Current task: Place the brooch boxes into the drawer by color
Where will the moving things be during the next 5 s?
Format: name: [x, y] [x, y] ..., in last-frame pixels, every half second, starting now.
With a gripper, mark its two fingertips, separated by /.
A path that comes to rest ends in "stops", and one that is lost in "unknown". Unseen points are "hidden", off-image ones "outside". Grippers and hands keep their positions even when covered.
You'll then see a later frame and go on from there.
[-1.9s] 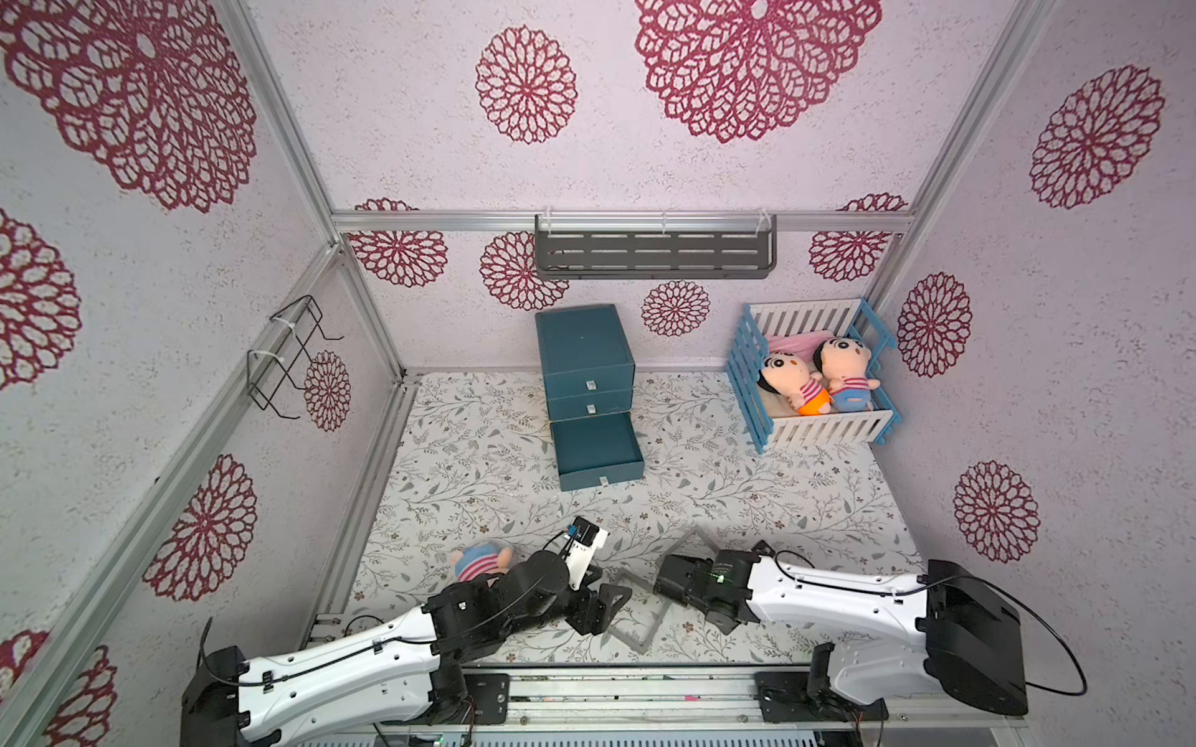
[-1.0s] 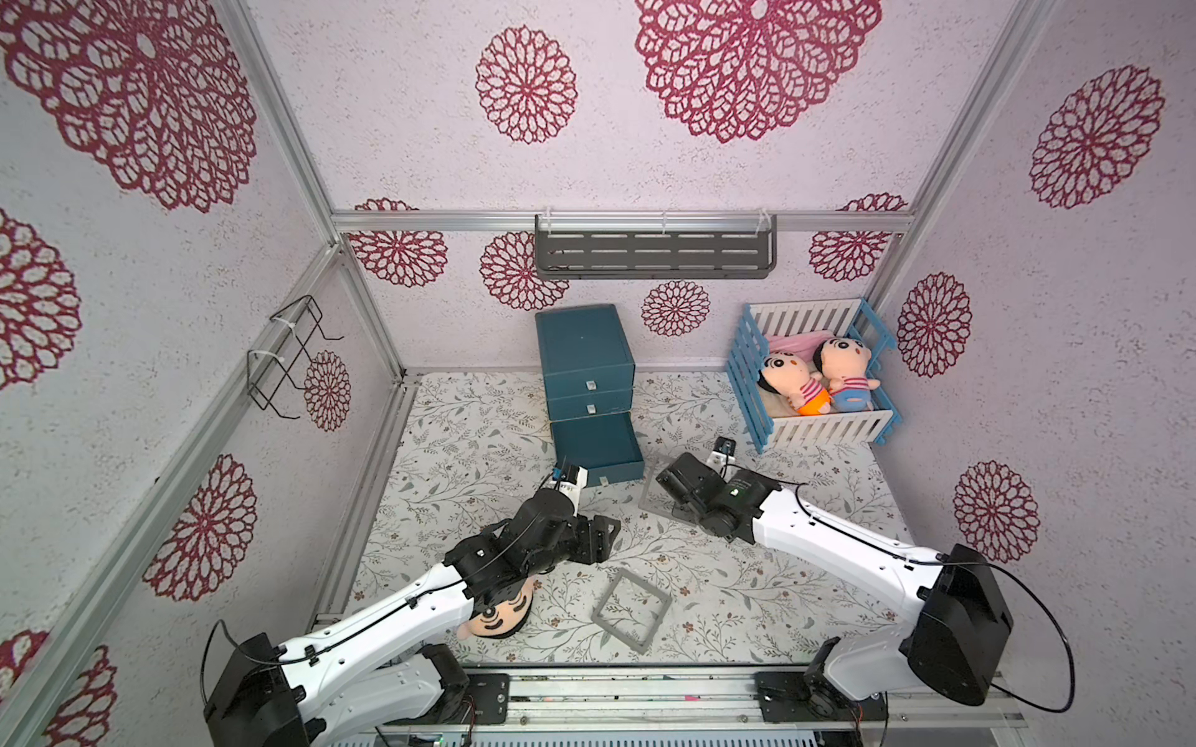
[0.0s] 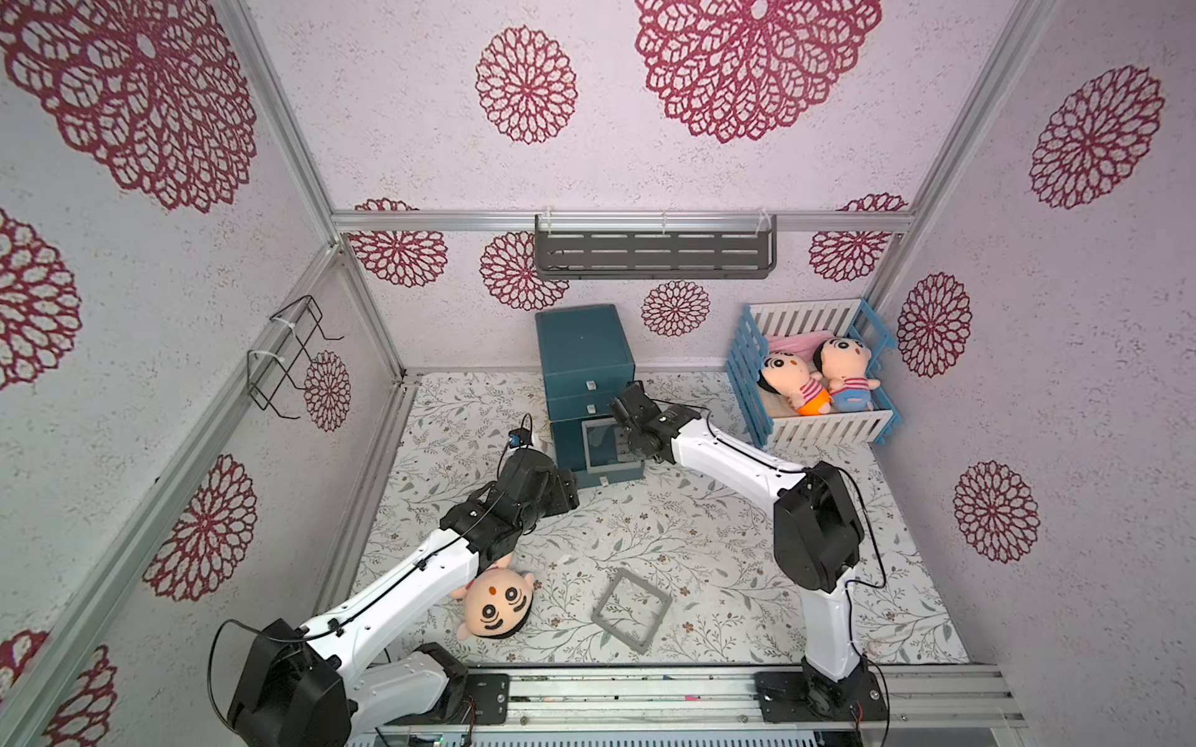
robot's left gripper: [542, 486]/[575, 478] [542, 479]/[575, 470] [543, 478]/[575, 469] [543, 479]/[576, 469] [543, 479]/[576, 469] [543, 479]/[576, 469] [547, 491]/[580, 481] [563, 534]/[597, 527] [579, 581]/[611, 579] stops
robot's right gripper: [633, 443]/[638, 442] [622, 436]/[627, 436] [622, 440]/[626, 439] [621, 447]/[625, 446] [619, 450]/[624, 449] [612, 448]/[624, 446] [626, 440]/[640, 436] [636, 544]/[651, 531] [649, 573]/[663, 558] [646, 586]/[660, 571] [648, 594]/[660, 581]

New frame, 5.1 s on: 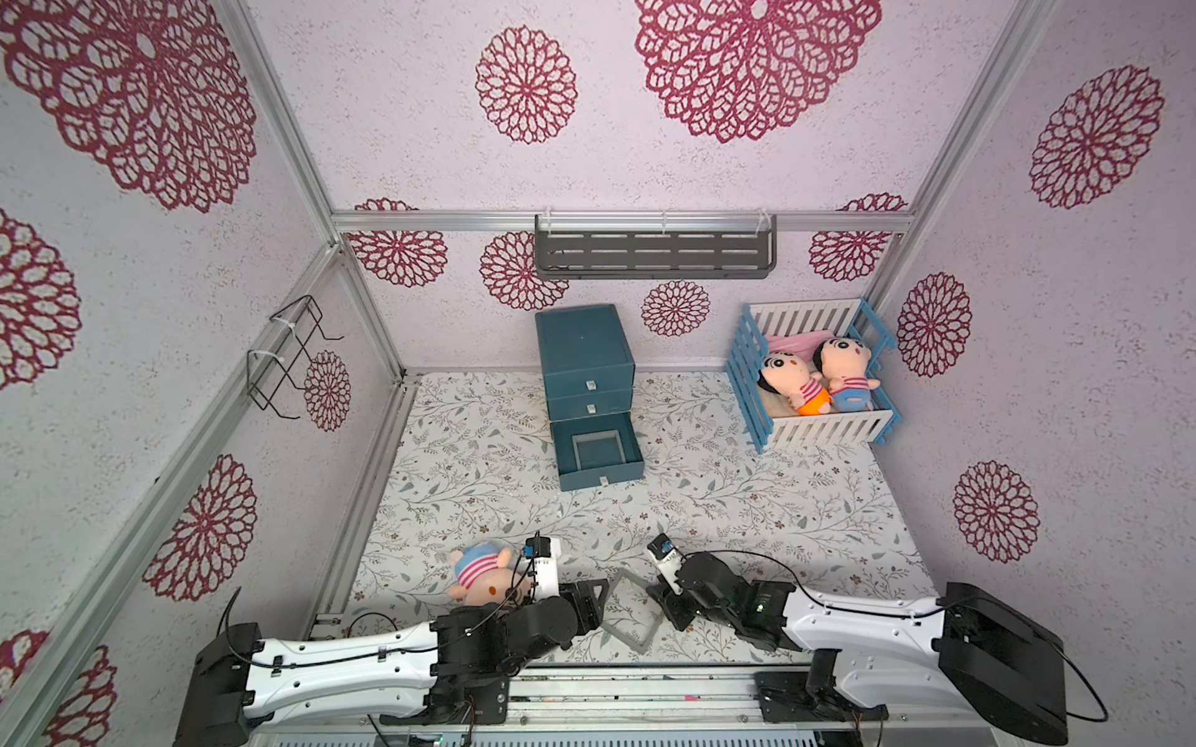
grey square brooch box: [632, 609] [632, 609] [632, 609] [631, 607] [628, 600] [624, 584] [619, 551] [611, 507] [599, 475] [592, 455] [593, 445]
robot's left gripper: [576, 589]/[607, 585] [575, 589]/[607, 585] [574, 588]/[606, 585] [574, 588]/[607, 585] [576, 587]/[609, 584] [576, 587]/[609, 584] [577, 570]/[610, 566] [558, 537]/[591, 528] [536, 516]/[568, 504] [523, 498]/[555, 484] [523, 492]/[554, 478]
robot's right gripper: [647, 594]/[659, 582] [646, 594]/[655, 584] [643, 594]/[653, 583] [646, 591]/[652, 585] [645, 587]/[648, 583] [650, 577]/[653, 575] [648, 545]/[653, 543] [639, 505]/[644, 504] [623, 466]/[627, 465] [612, 448]/[617, 447] [617, 441]/[622, 440]

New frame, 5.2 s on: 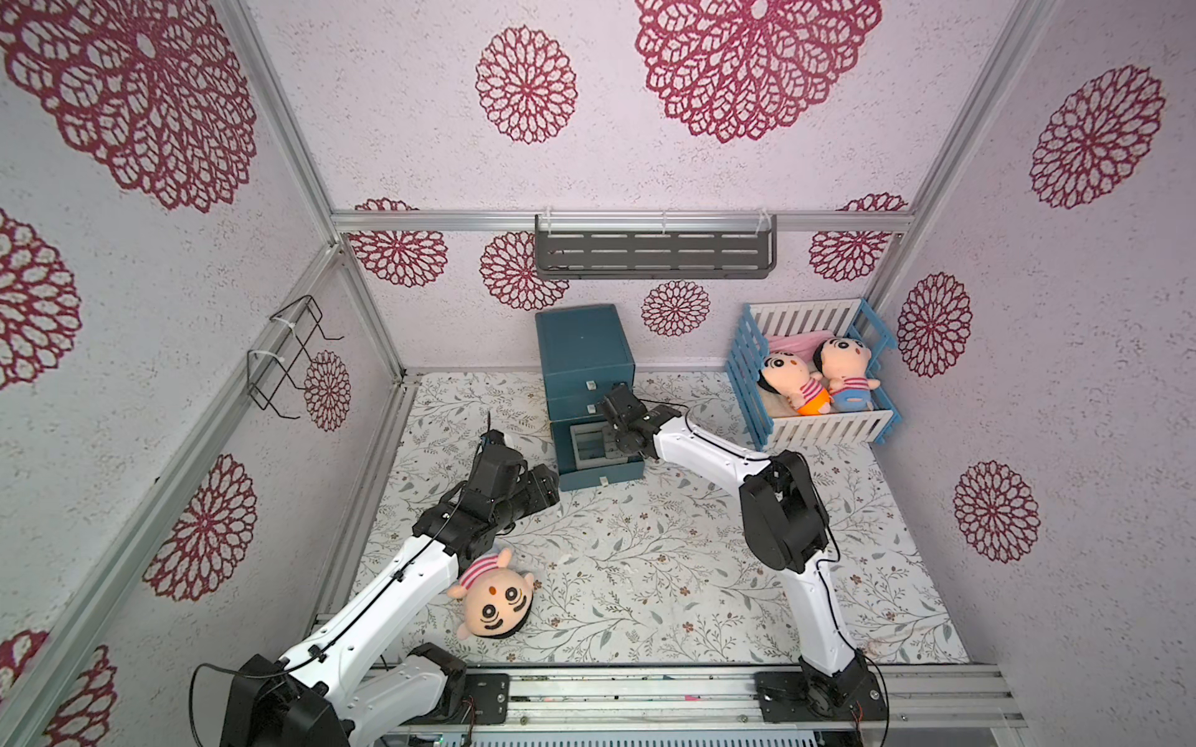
robot's left gripper: [524, 491]/[556, 477] [527, 490]/[559, 477] [529, 486]/[560, 473] [531, 481]/[562, 467] [528, 463]/[561, 447] [518, 420]/[549, 400] [523, 388]/[551, 366] [532, 378]/[554, 359] stops
robot's right gripper: [620, 441]/[624, 440] [618, 438]/[622, 437] [619, 441]/[623, 440] [615, 443]/[626, 441] [614, 439]/[630, 437] [624, 456]/[641, 459] [622, 478]/[637, 490] [619, 483]/[627, 498] [612, 483]/[618, 497] [605, 481]/[607, 488] [607, 476]/[607, 477]

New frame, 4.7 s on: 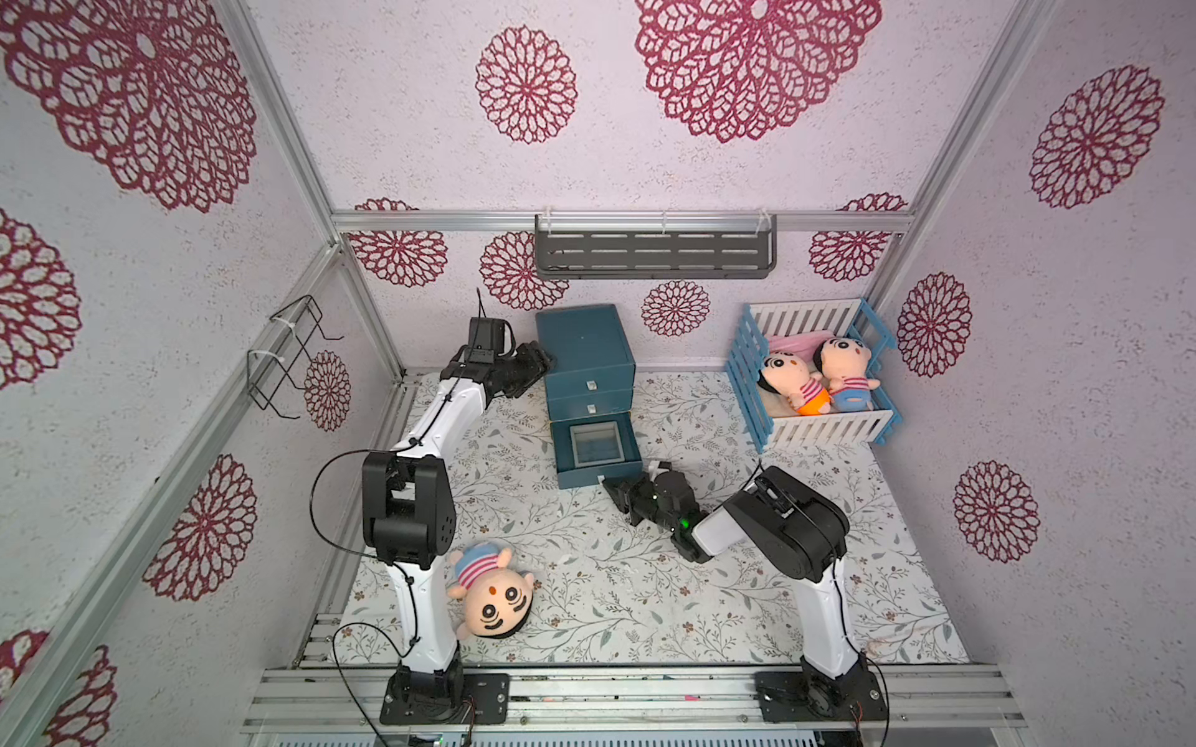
teal drawer: [596, 450] [596, 445] [593, 427] [589, 414] stops
robot's left gripper: [537, 377]/[556, 360] [538, 377]/[556, 360] [538, 378]/[556, 361] [538, 378]/[557, 361] [539, 378]/[557, 361] [537, 379]/[558, 360] [511, 369]/[541, 340] [423, 438]/[467, 407] [403, 506]/[451, 489] [391, 495]/[437, 474] [406, 480]/[451, 464]
robot's right gripper: [605, 481]/[606, 482] [607, 472]/[607, 473] [601, 453]/[601, 454] [596, 440]/[596, 440] [594, 432]/[594, 433] [605, 430]/[608, 448] [666, 405]/[685, 437] [775, 435]/[820, 456] [778, 479]/[828, 491] [779, 471]/[829, 481] [797, 467]/[850, 478]

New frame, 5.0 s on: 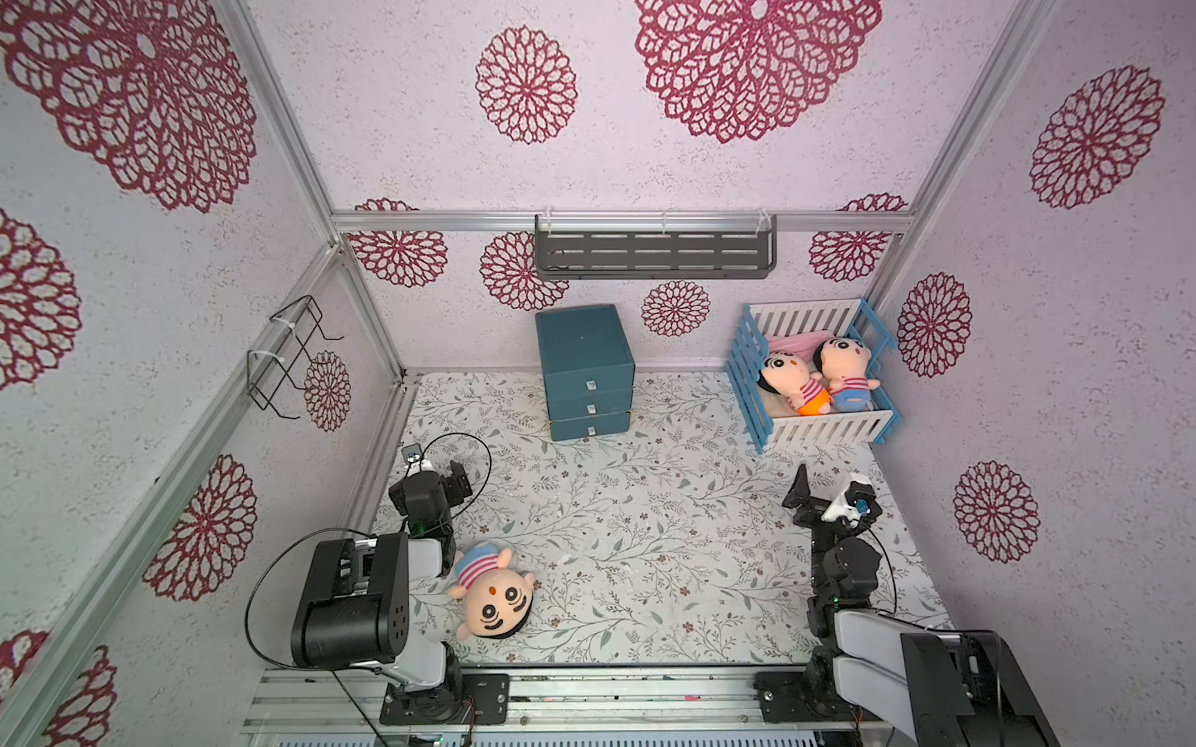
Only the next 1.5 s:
robot's right gripper: [799, 467]/[852, 478] [773, 475]/[822, 481] [763, 455]/[811, 460] [766, 460]/[814, 465]

